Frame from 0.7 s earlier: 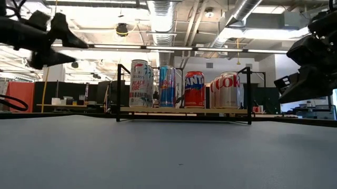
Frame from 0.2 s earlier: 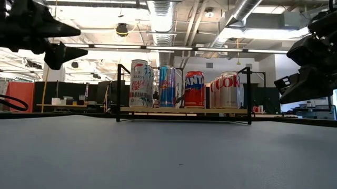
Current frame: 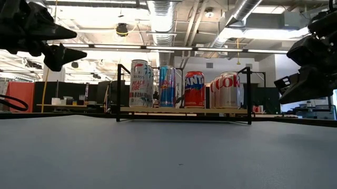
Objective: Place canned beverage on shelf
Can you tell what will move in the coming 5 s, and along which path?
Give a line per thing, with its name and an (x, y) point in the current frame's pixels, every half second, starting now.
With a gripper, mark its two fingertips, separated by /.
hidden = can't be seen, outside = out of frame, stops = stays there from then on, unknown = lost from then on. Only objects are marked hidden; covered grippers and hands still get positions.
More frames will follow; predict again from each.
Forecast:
robot's left gripper: (86, 53)/(75, 36) (89, 56)/(84, 42) (89, 58)/(87, 44) stops
robot's right gripper: (282, 102)/(282, 102) (283, 103)/(283, 103) (283, 103)/(283, 103) (283, 103)/(283, 103) (283, 103)/(283, 103) (266, 74)/(266, 74) (280, 62)/(280, 62) stops

